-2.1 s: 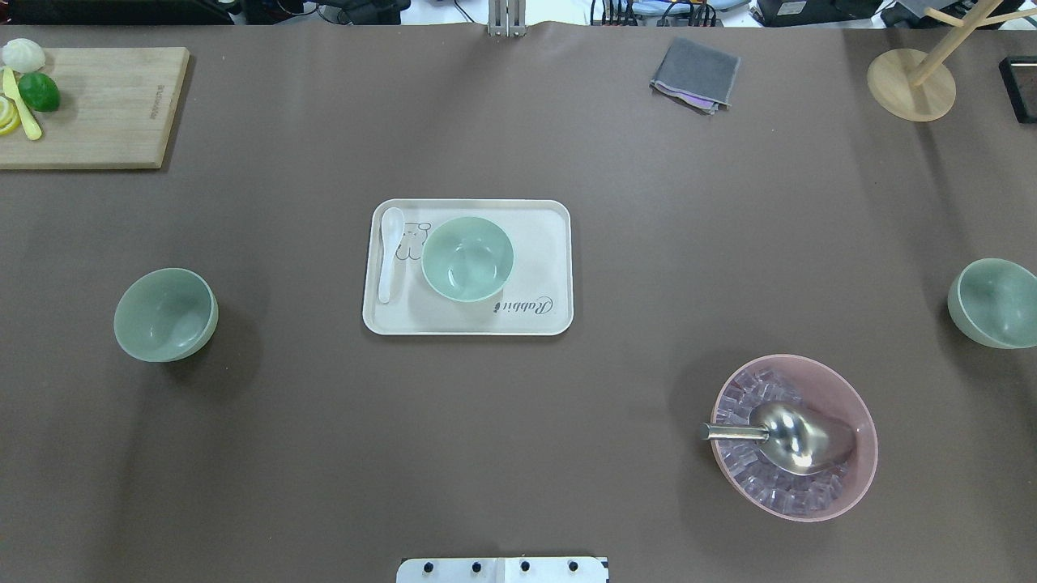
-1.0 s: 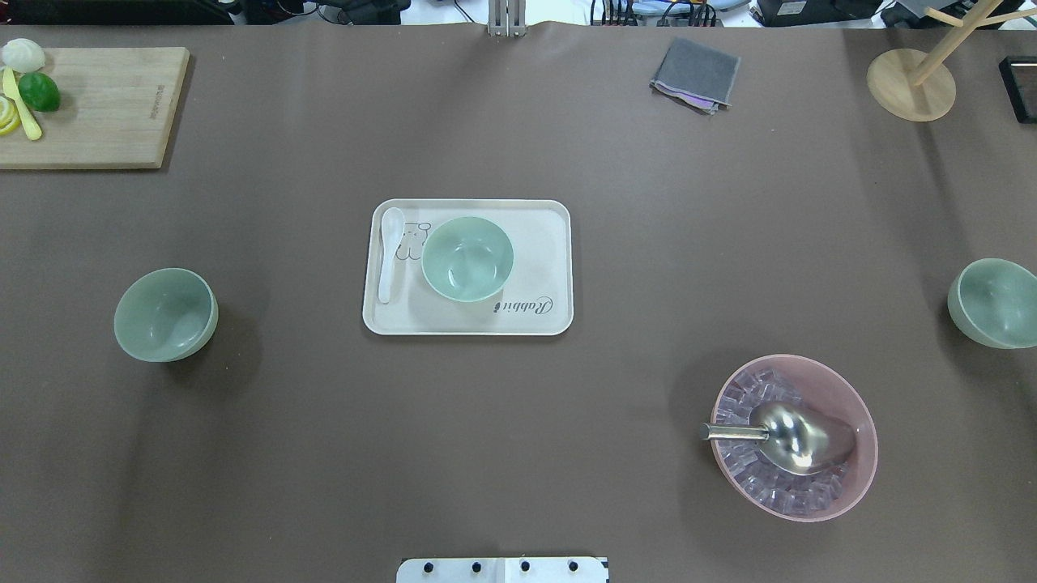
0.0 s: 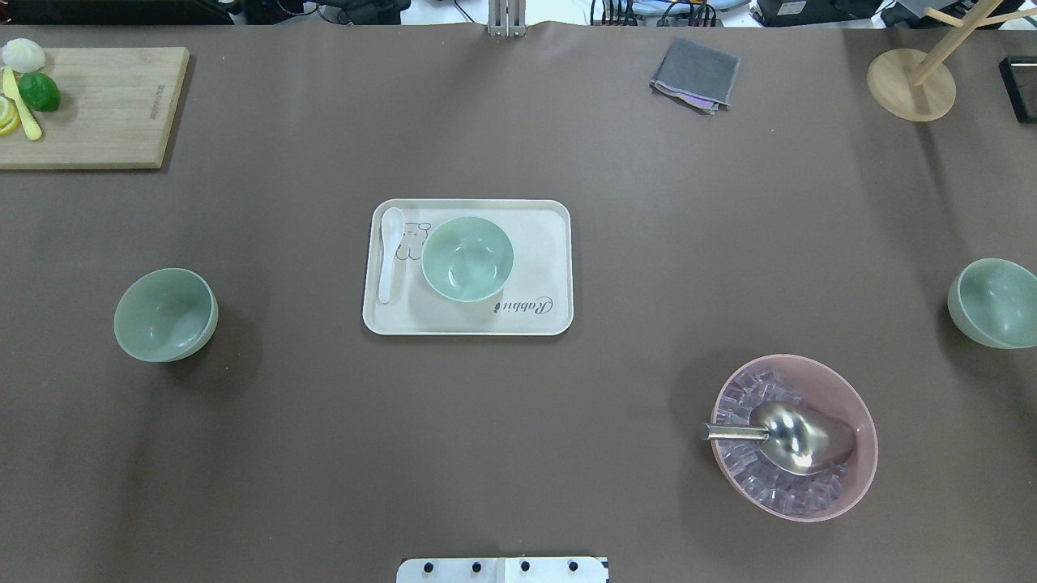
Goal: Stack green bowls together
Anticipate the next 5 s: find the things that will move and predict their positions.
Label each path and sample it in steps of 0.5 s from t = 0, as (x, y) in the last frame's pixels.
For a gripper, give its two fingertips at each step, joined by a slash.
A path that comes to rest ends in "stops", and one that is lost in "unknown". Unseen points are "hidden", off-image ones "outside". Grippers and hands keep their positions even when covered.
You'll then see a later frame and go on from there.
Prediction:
light green bowl: (995, 303) (995, 303) (995, 303) (995, 303) (995, 303) (995, 303) (995, 303) (991, 299) (957, 260) (899, 191) (818, 161)
robot's left gripper: outside outside outside outside outside outside outside outside outside/(27, 243) (85, 298)/(134, 295) (125, 317)/(150, 316)
robot's right gripper: outside outside outside outside outside (1035, 295)/outside (1025, 297)/outside (1026, 296)/outside (1006, 269)/(1008, 269) (940, 190)/(943, 190) (861, 164)/(863, 164)

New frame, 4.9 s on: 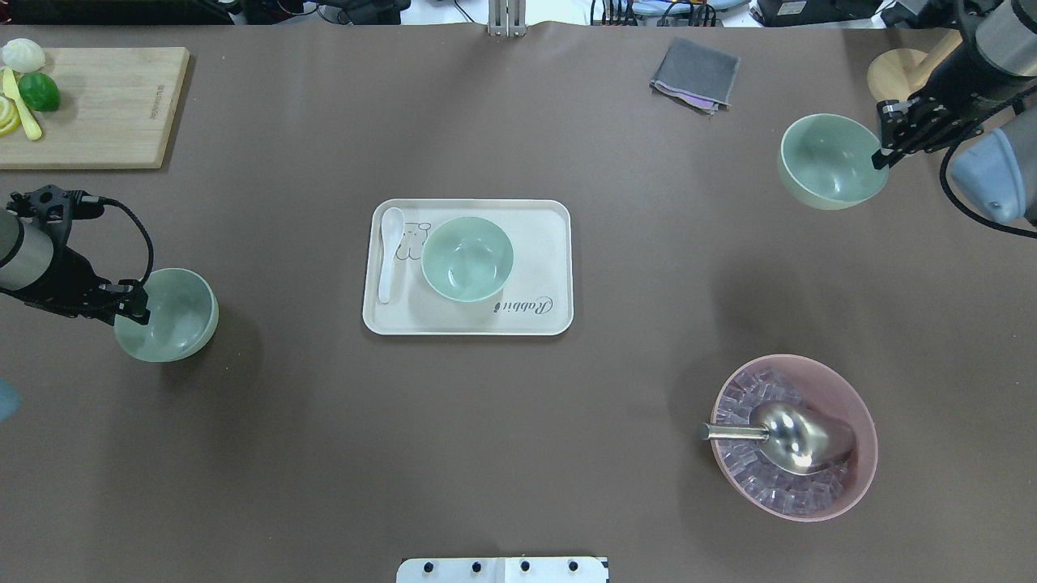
light green bowl: (833, 162) (761, 155) (658, 171) (555, 206) (488, 225) (469, 247) (463, 254) stops
light green bowl: (165, 314) (188, 314) (249, 282) (302, 246) (328, 212) (353, 189) (400, 198) (457, 223) (457, 245) stops
robot's left gripper: (118, 315)/(153, 314) (146, 314)/(149, 314) (214, 282)/(217, 282) (267, 250)/(270, 250) (279, 224)/(281, 224) (296, 206)/(299, 205) (353, 202)/(356, 201) (407, 235)/(410, 234) (390, 231)/(424, 220) (215, 192)/(273, 182) outside/(57, 230)
robot's right gripper: (875, 165)/(878, 166) (805, 160)/(808, 160) (700, 179)/(703, 180) (594, 222)/(596, 223) (538, 242)/(540, 243) (515, 252)/(523, 255) (537, 203)/(584, 225) (668, 136)/(724, 165) (726, 120)/(780, 149) (823, 109)/(875, 134) (954, 146)/(1010, 150)

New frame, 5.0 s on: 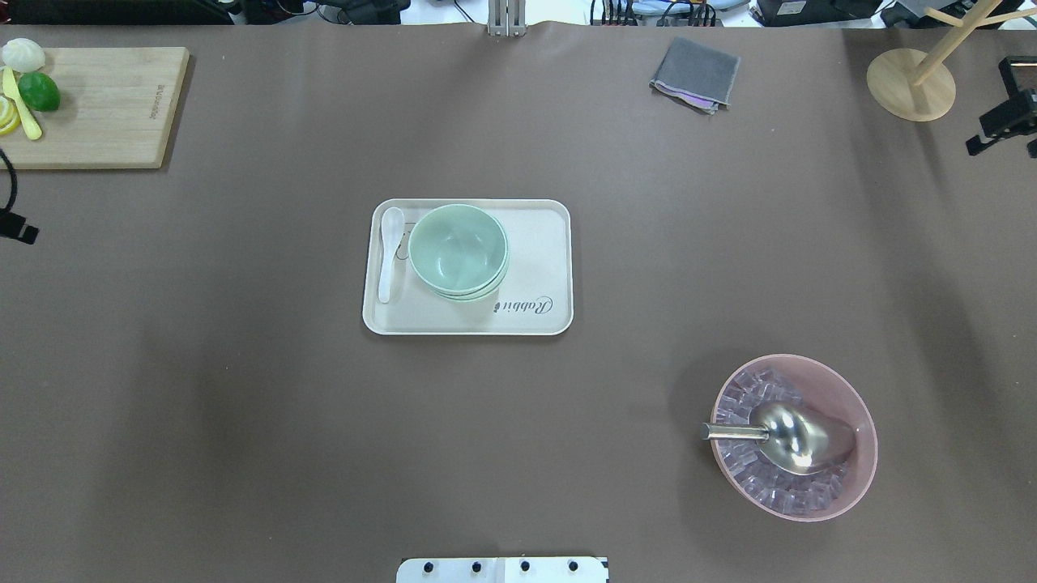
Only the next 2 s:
robot's left gripper: outside/(45, 234) outside outside outside outside
robot's right gripper: (966, 149)/(1022, 152) outside outside stops

